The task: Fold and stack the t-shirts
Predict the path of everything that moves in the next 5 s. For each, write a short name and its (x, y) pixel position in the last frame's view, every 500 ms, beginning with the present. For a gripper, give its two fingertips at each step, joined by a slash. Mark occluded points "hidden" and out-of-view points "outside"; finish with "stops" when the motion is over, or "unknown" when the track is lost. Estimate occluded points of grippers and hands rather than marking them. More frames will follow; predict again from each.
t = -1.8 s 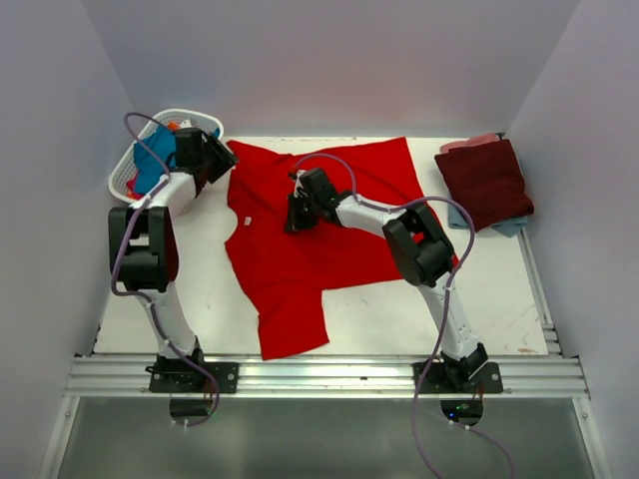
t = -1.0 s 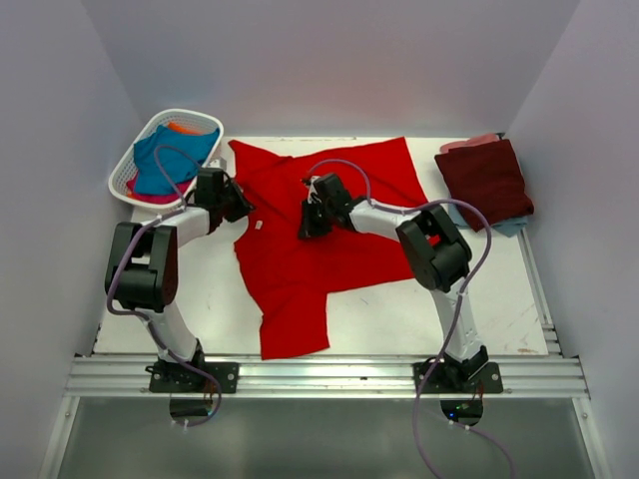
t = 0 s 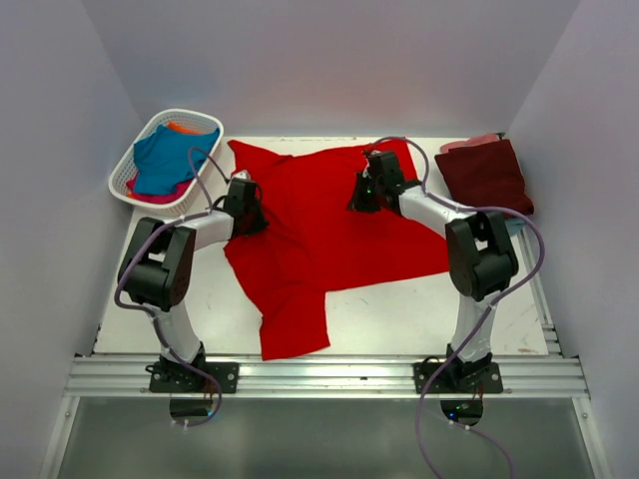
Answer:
red t-shirt: (326, 230) (321, 229) (321, 228) (319, 221) stops
robot's left gripper: (264, 225)/(264, 225) (252, 224)/(252, 224) (261, 205)/(261, 205) (261, 187)/(261, 187) (261, 181)/(263, 181) (238, 179)/(259, 174) (250, 292)/(270, 291) (243, 325)/(258, 326) (247, 326)/(259, 327) (256, 331)/(258, 332) (258, 323)/(258, 323)
robot's right gripper: (349, 207)/(349, 207) (370, 202)/(370, 202) (380, 192)/(380, 192) (383, 188)/(383, 188) (384, 191)/(384, 191) (385, 173)/(407, 178) (383, 214)/(406, 217) (383, 224)/(406, 227) (384, 224)/(406, 227) (388, 222)/(405, 224) (400, 230)/(412, 231)

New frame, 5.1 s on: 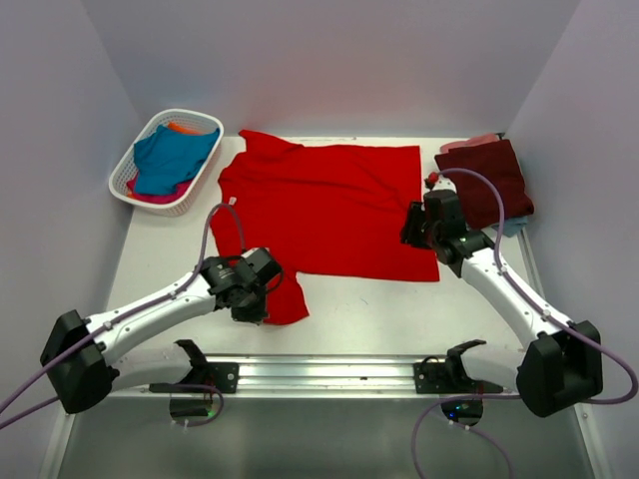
red t-shirt: (316, 219) (318, 219) (319, 220) (319, 221) (320, 221) (321, 221) (320, 221) (321, 222) (326, 227) stops
robot's left gripper: (260, 320)/(260, 320) (255, 307)/(255, 307) (245, 309)/(245, 309) (245, 303)/(245, 303) (244, 300)/(244, 300) (242, 298)/(242, 298) (241, 296)/(241, 296) (236, 291)/(236, 291) (238, 290)/(238, 290) (243, 283)/(243, 283) (237, 240)/(237, 240)
robot's right gripper: (402, 232)/(414, 234) (411, 261)/(435, 268) (430, 274)/(455, 285) (439, 279)/(464, 291) (442, 275)/(455, 281) (437, 276)/(448, 282) (438, 277)/(438, 277) (438, 280)/(438, 280) (448, 277)/(448, 277) (440, 273)/(440, 273) (437, 257)/(437, 257)

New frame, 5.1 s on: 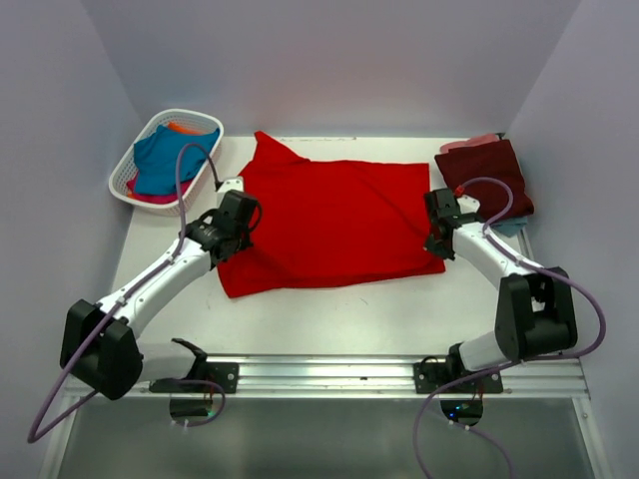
robot's left gripper: (237, 238)/(237, 238) (242, 212)/(242, 212) (234, 210)/(234, 210) (230, 209)/(230, 209) (229, 210)/(229, 210) (232, 211)/(232, 211) (223, 207)/(245, 203) (227, 197)/(259, 187) (256, 212)/(256, 212) (260, 214)/(260, 214) (246, 220)/(265, 208)
robot's right gripper: (439, 252)/(439, 252) (439, 240)/(439, 240) (441, 238)/(441, 238) (439, 241)/(439, 241) (438, 237)/(438, 237) (433, 236)/(433, 236) (420, 226)/(444, 239) (419, 210)/(445, 224) (407, 234)/(407, 234) (389, 234)/(389, 234) (383, 239)/(383, 239)

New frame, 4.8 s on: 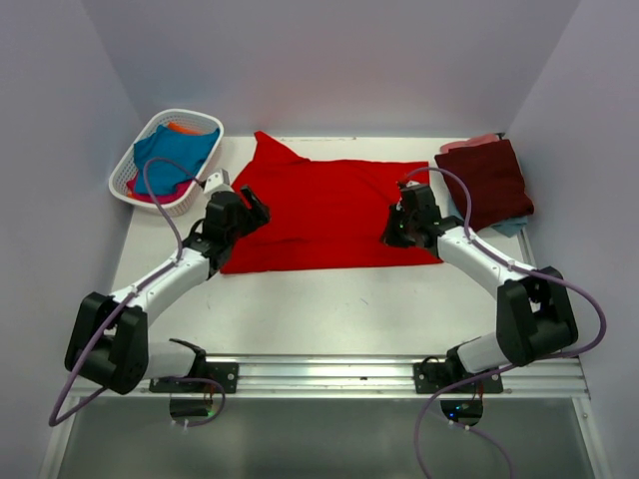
robot's left gripper: (246, 218)/(267, 208) (251, 238)/(266, 226) (251, 246)/(264, 233) (255, 242)/(264, 233) (255, 236)/(263, 228) (254, 237)/(262, 230) (258, 233)/(258, 233) (272, 215)/(272, 215) (281, 200)/(281, 200) (292, 194)/(292, 194) (273, 204)/(291, 197)

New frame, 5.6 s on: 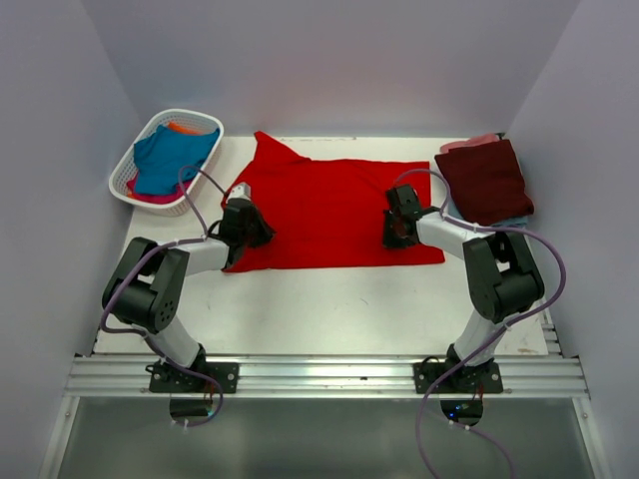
red t-shirt: (329, 212) (329, 216) (330, 226) (329, 236) (329, 238) (329, 238) (329, 242) (329, 247) (329, 252) (330, 264) (328, 271)
robot's left gripper: (273, 231)/(273, 231) (269, 220)/(269, 220) (268, 212)/(268, 212) (243, 258)/(243, 258) (233, 288)/(233, 288) (248, 246)/(248, 246) (251, 252)/(251, 252) (253, 265)/(253, 265) (258, 295)/(258, 295) (271, 319)/(271, 319) (249, 317)/(249, 317)
robot's right gripper: (388, 246)/(388, 246) (373, 262)/(373, 262) (352, 285)/(352, 285) (371, 286)/(371, 286) (380, 287)/(380, 287) (379, 287)/(379, 287) (379, 286)/(379, 286) (381, 287)/(381, 287) (387, 288)/(387, 288) (393, 291)/(393, 291) (407, 294)/(407, 294)

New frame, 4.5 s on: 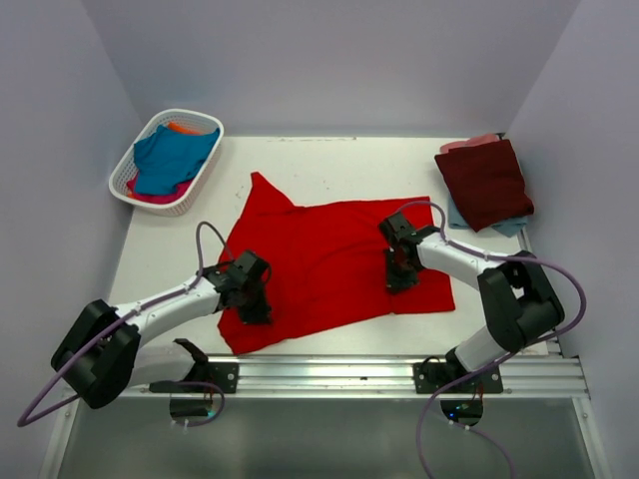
red t-shirt: (330, 265) (327, 271) (321, 268) (317, 266) stops
robot's left gripper: (270, 321)/(270, 321) (248, 316)/(248, 316) (240, 307)/(240, 307) (232, 288)/(232, 288) (210, 267)/(215, 264) (208, 233)/(230, 220) (233, 178)/(246, 170) (241, 172)/(251, 165) (247, 172)/(247, 172) (247, 169)/(247, 169) (242, 170)/(249, 166)
robot's right gripper: (393, 291)/(393, 291) (408, 295)/(408, 295) (413, 294)/(413, 294) (411, 288)/(411, 288) (426, 270)/(426, 270) (417, 254)/(417, 254) (409, 246)/(409, 246) stops

